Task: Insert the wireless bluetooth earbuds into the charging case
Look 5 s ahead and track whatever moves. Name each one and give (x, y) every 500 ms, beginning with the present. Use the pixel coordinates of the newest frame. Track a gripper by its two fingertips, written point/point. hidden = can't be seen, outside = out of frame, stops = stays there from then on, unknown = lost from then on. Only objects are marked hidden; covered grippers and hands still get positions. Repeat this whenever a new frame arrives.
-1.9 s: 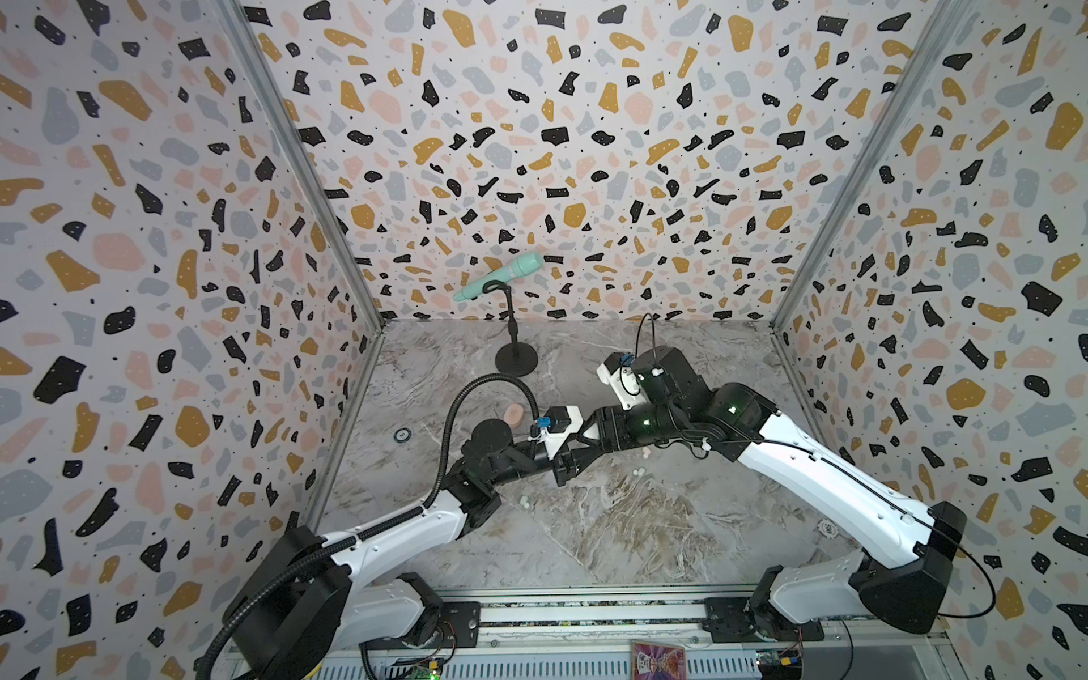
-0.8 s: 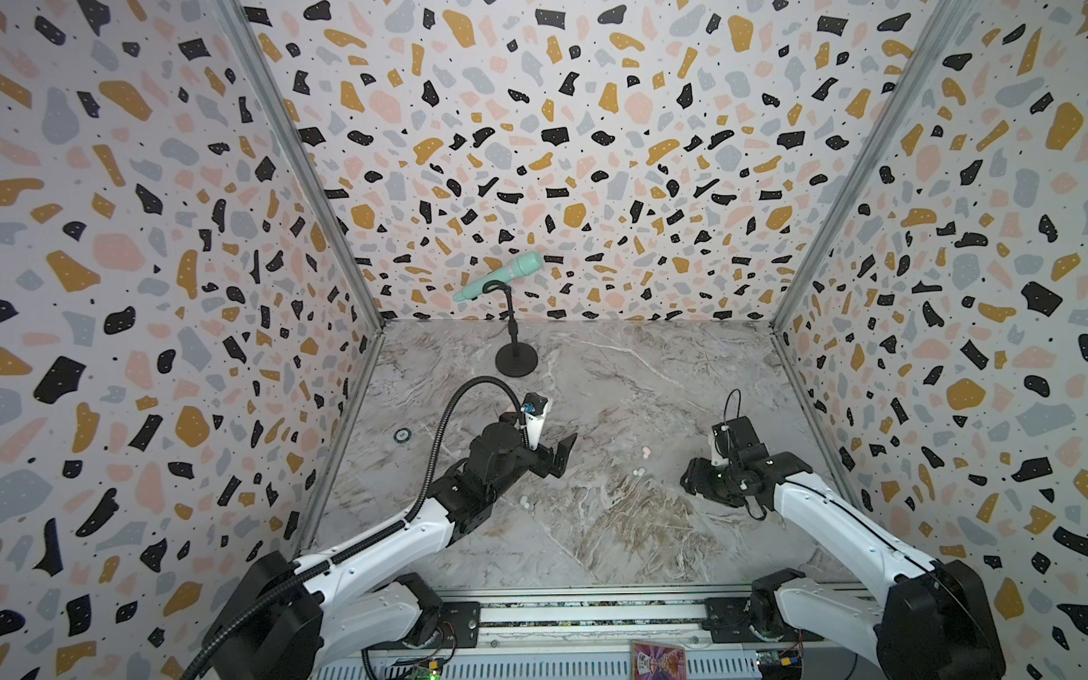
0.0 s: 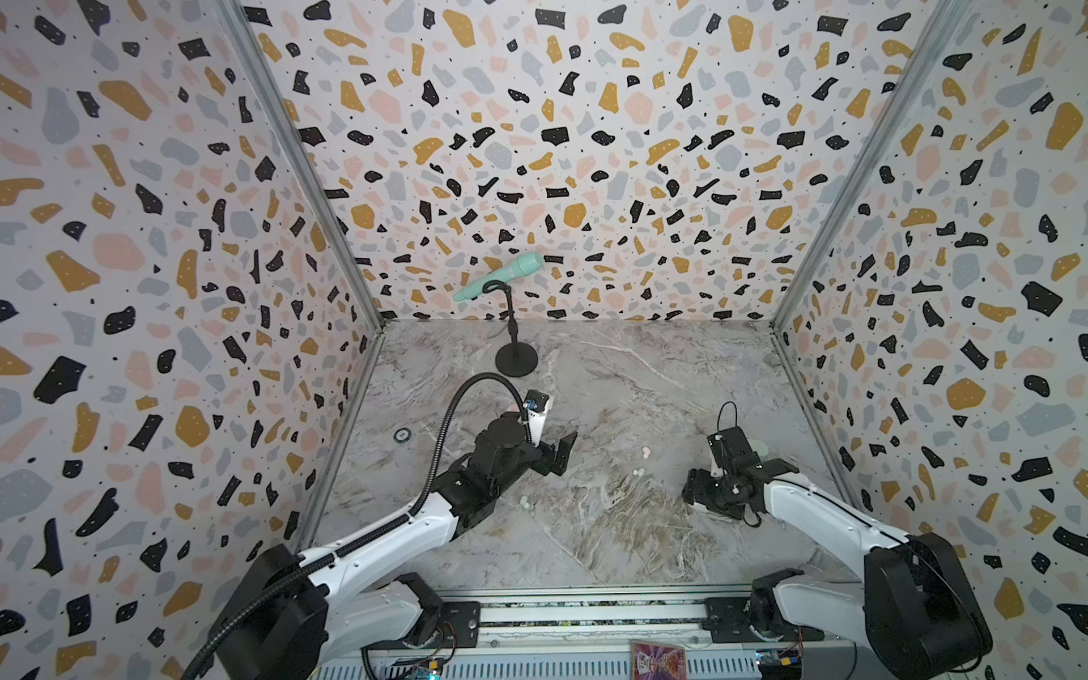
robot's left gripper: (534, 414)/(575, 435) (534, 413)/(575, 434) (535, 412)/(576, 432) (536, 412)/(576, 432) (535, 410)/(576, 431) (535, 409)/(575, 430) (535, 409)/(576, 430) (548, 415)/(585, 440) (579, 417)/(608, 455) (611, 416)/(633, 456) (622, 422)/(639, 459)
robot's right gripper: (685, 494)/(715, 505) (717, 449)/(755, 467) (736, 444)/(770, 458) (736, 444)/(769, 453) (741, 443)/(768, 449) (740, 445)/(767, 452) (739, 448)/(765, 454) (717, 434)/(742, 438) (660, 419)/(683, 419) (630, 428)/(653, 428) (613, 432)/(637, 431)

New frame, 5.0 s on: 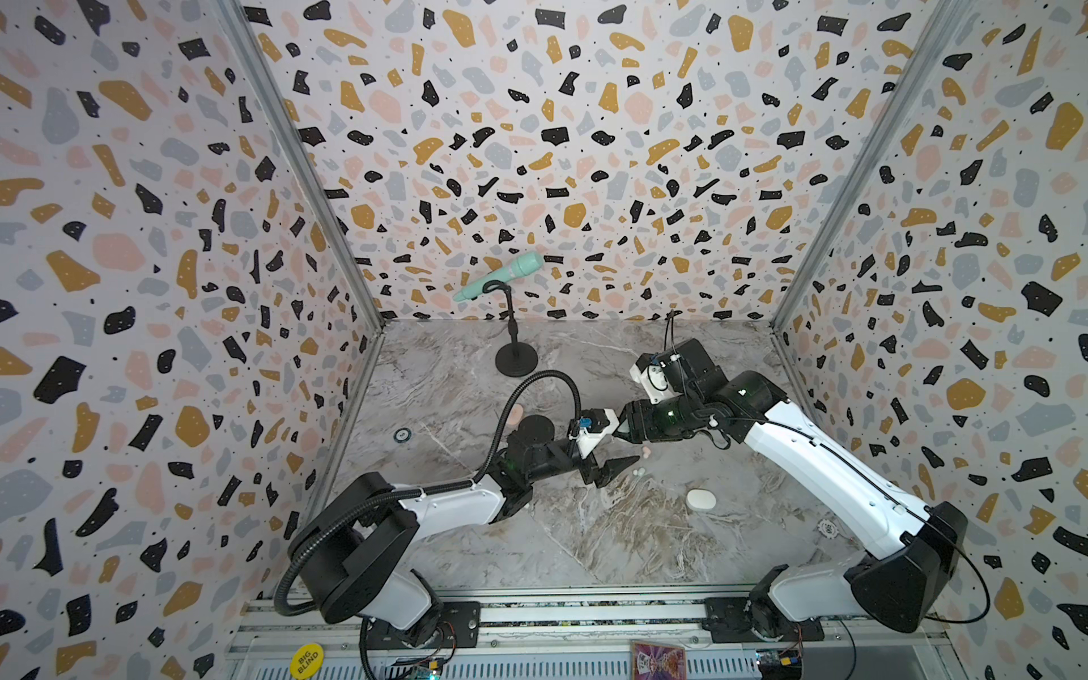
mint green charging case: hidden hidden hidden hidden (620, 445) (618, 449) (614, 453) (611, 455) (609, 456) (607, 457) (598, 454)
robot's left gripper: (622, 422)/(639, 459) (622, 422)/(638, 457) (623, 423)/(636, 449) (625, 427)/(634, 446) (625, 427)/(634, 446) (618, 443)/(626, 462) (622, 453)/(627, 473) (619, 457)/(625, 477) (615, 456)/(620, 476) (615, 462)/(619, 482) (606, 459)/(612, 478)
robot's right gripper: (613, 432)/(637, 431) (607, 436)/(633, 434) (607, 436)/(632, 434) (606, 436)/(631, 434) (609, 433)/(641, 433) (632, 441)/(663, 432) (618, 474)/(642, 444) (617, 469)/(642, 439) (617, 452)/(644, 423) stops

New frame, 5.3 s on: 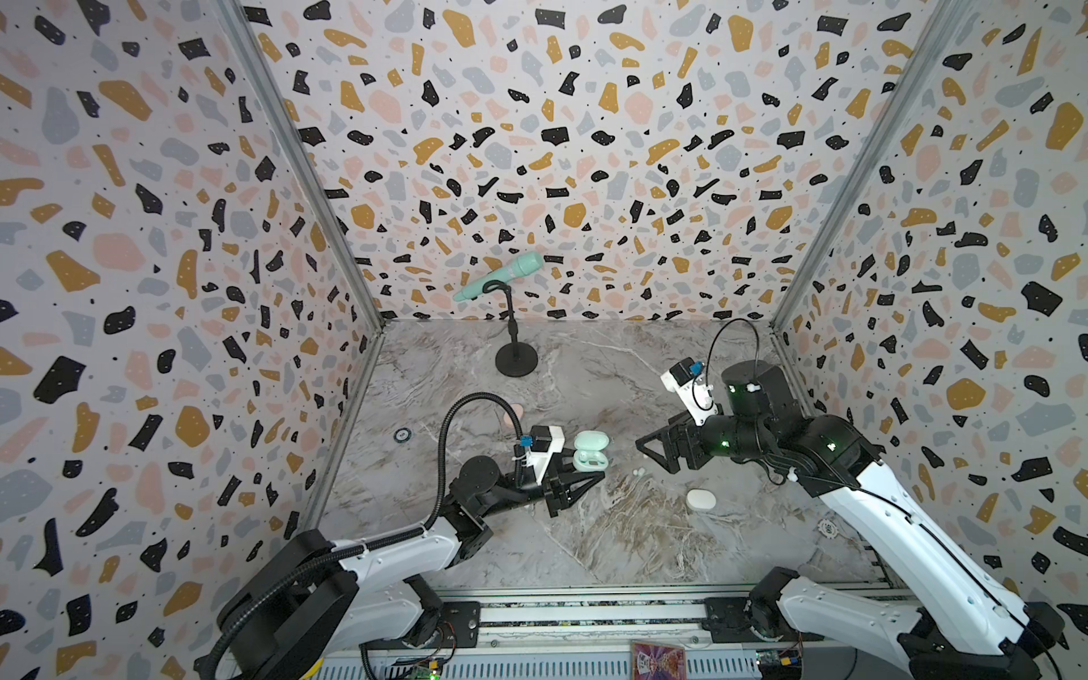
mint green charging case: (590, 450) (580, 446) (572, 444) (569, 441) (568, 440) (565, 441) stops
robot's left gripper: (596, 455)/(603, 473) (584, 449)/(592, 466) (578, 448)/(586, 464) (574, 444)/(583, 459) (573, 444)/(583, 460) (573, 444)/(582, 460) (571, 444)/(580, 460) stops
robot's right gripper: (637, 444)/(668, 424) (635, 472)/(668, 476) (624, 472)/(653, 480) (619, 466)/(646, 475) (607, 466)/(633, 474) (596, 462)/(622, 469) (593, 461)/(619, 465) (585, 462)/(609, 465) (581, 472)/(605, 473) (584, 472)/(609, 471) (594, 488)/(619, 482)

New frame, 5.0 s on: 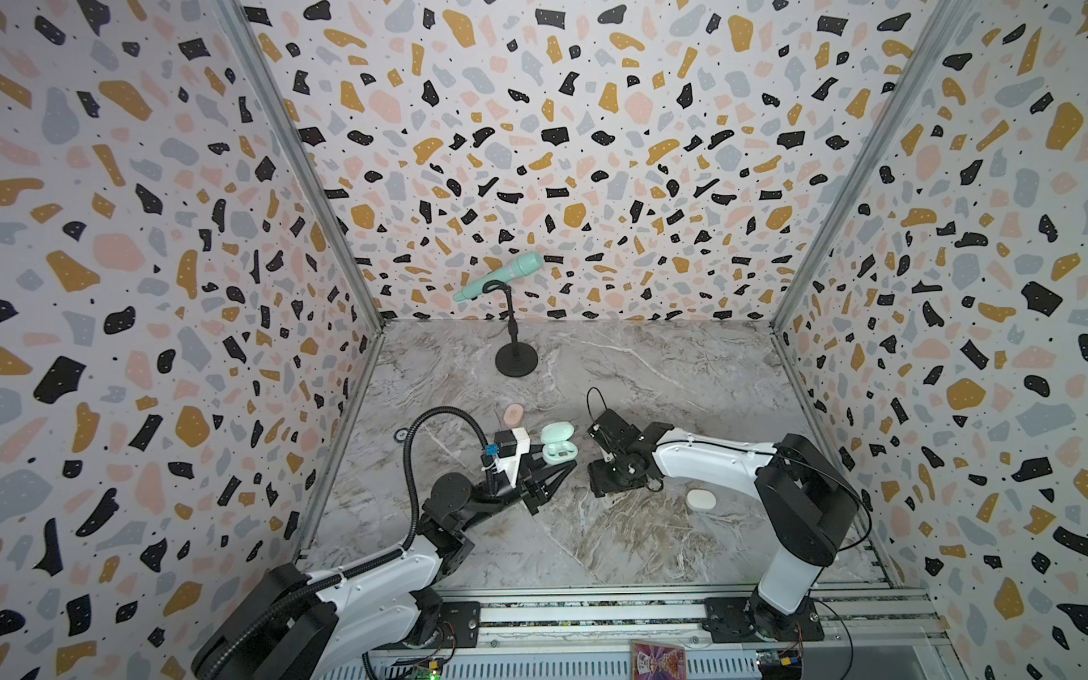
robot's left gripper: (564, 445)/(574, 461) (564, 445)/(573, 461) (563, 445)/(573, 460) (562, 443)/(572, 459) (560, 445)/(570, 461) (560, 445)/(570, 461) (559, 446)/(569, 461) (558, 446)/(569, 461) (558, 446)/(568, 461) (564, 444)/(574, 459) (581, 430)/(590, 446)
robot's right gripper: (593, 487)/(619, 482) (601, 489)/(627, 481) (607, 484)/(632, 475) (604, 478)/(629, 469) (599, 469)/(622, 466) (591, 473)/(605, 474) (591, 476)/(603, 476) (593, 479)/(601, 479) (595, 479)/(601, 479) (606, 457)/(612, 458) (621, 425)/(626, 425)

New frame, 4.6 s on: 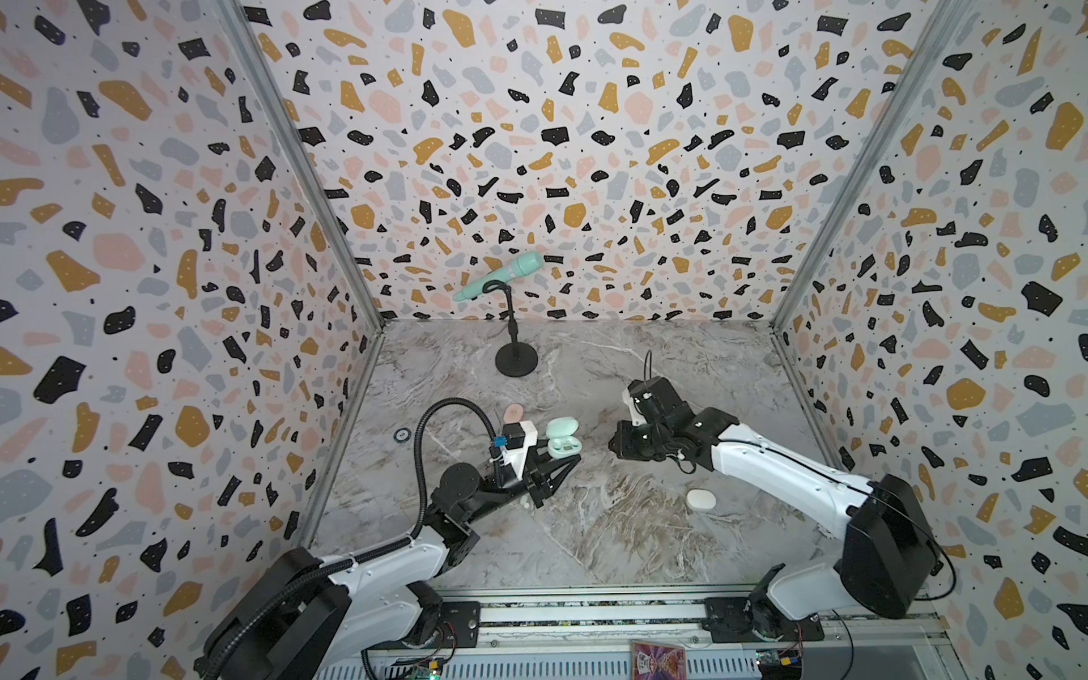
mint green charging case: (563, 437) (578, 425) (581, 428) (585, 430) (585, 430) (585, 430) (583, 430) (581, 428) (576, 430) (536, 401) (500, 376)
mint green earbud: hidden hidden hidden hidden hidden hidden hidden hidden (578, 437) (541, 406) (507, 381)
robot's left gripper: (568, 440)/(578, 455) (585, 428)/(594, 444) (590, 431)/(597, 448) (593, 435)/(600, 453) (593, 435)/(600, 454) (593, 435)/(599, 453) (592, 435)/(599, 453) (592, 434)/(598, 452) (583, 432)/(591, 450) (541, 402)/(553, 417) (506, 378)/(520, 389)
robot's right gripper: (609, 446)/(615, 447) (620, 423)/(624, 423) (601, 431)/(604, 430) (590, 432)/(593, 431) (588, 430)/(591, 428) (587, 431)/(590, 429) (586, 433)/(591, 430) (584, 429)/(594, 424) (582, 435)/(598, 426) (588, 488)/(608, 475) (545, 505)/(569, 497)

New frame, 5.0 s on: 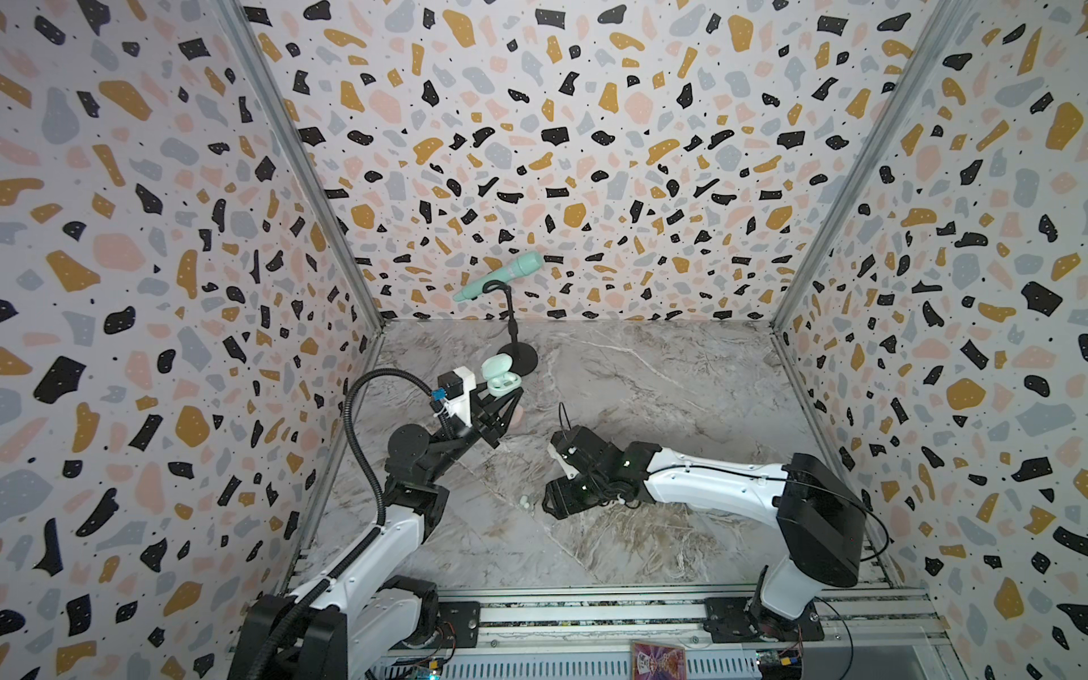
mint green charging case: (500, 376) (491, 369) (488, 365) (487, 364) (488, 365) (493, 367) (512, 374) (534, 386) (543, 390) stops
mint green earbud: (507, 381) (498, 374) (495, 370) (493, 369) (495, 371) (500, 372) (519, 379) (541, 391) (549, 396) (551, 398) hidden
robot's left gripper: (506, 378)/(520, 389) (496, 373)/(511, 382) (494, 367)/(509, 377) (493, 367)/(508, 377) (493, 368)/(508, 377) (496, 369)/(511, 379) (518, 377)/(531, 389) (544, 391)/(555, 405) (550, 393)/(561, 408) stops
robot's right gripper: (545, 505)/(569, 497) (523, 503)/(545, 500) (512, 495)/(530, 493) (516, 498)/(531, 496) (521, 500)/(529, 498) (533, 503)/(540, 502) (559, 479)/(566, 479) (585, 435)/(592, 436) (574, 388)/(580, 388) (547, 385)/(552, 385) (531, 390)/(536, 391)

